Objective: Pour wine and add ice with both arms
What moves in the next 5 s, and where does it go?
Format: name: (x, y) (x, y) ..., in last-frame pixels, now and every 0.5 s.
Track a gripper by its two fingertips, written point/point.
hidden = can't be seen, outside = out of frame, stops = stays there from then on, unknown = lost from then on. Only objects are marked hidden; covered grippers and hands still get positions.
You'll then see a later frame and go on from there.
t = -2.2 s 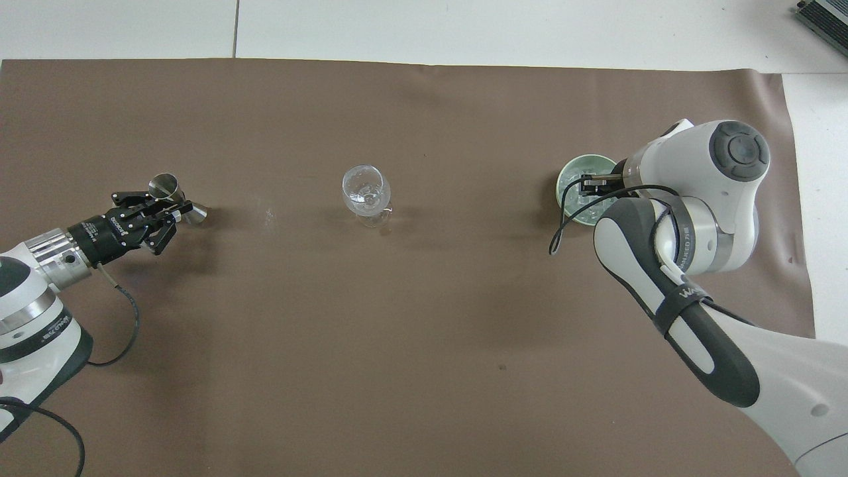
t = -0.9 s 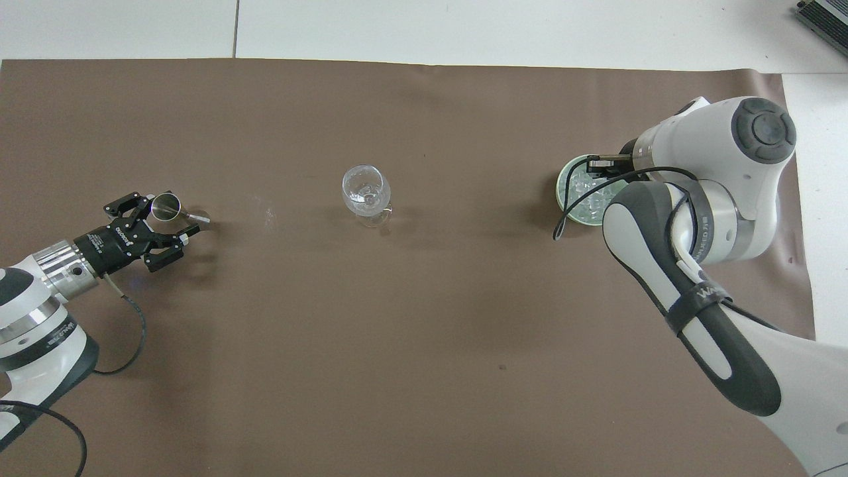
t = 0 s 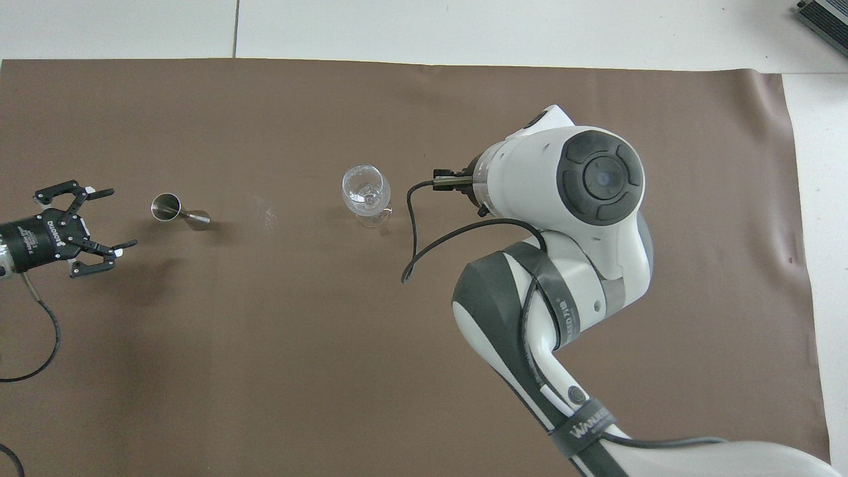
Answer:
robot's left gripper: (111, 190)/(134, 237) (47, 170)/(57, 225) (27, 138)/(20, 197) (20, 127)/outside (59, 144)/(3, 173) (80, 196)/(8, 201) (90, 232)/(16, 229) (110, 226)/(36, 220) (108, 225)/(35, 220) (94, 225)/(17, 221) (97, 227)/(21, 223)
robot's right gripper: (464, 183)/(450, 183) (420, 194)/(406, 194) (380, 191)/(365, 192) (381, 192)/(365, 194) (377, 187)/(362, 190) (373, 181)/(359, 183) (368, 176)/(355, 179) (372, 175)/(351, 178) (372, 174)/(351, 178) (393, 148)/(368, 155) (565, 135)/(510, 142)

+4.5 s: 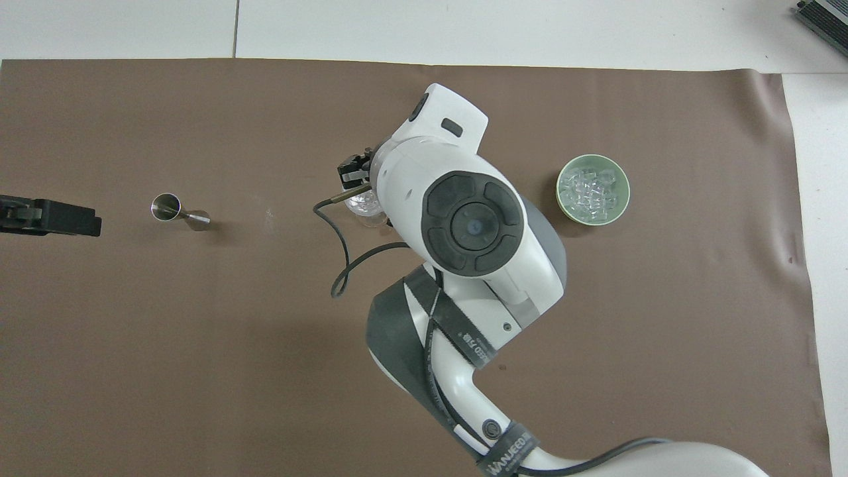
robot's left gripper: (94, 225)/(17, 221) (98, 227)/(21, 223) (105, 229)/(31, 224) (104, 230)/(28, 225) (102, 230)/(26, 225) (100, 229)/(24, 225) (122, 232)/(53, 228) (115, 233)/(43, 230) (108, 232)/(35, 229) (100, 233)/(25, 229) (98, 233)/(23, 229)
robot's right gripper: (398, 147)/(372, 154) (573, 136)/(517, 143) (724, 183)/(658, 181) (776, 197)/(714, 195) (778, 197)/(716, 195) (782, 196)/(719, 194) (786, 195)/(722, 194) (812, 216)/(744, 216) (822, 215)/(752, 215) outside/(802, 225) outside/(800, 229)

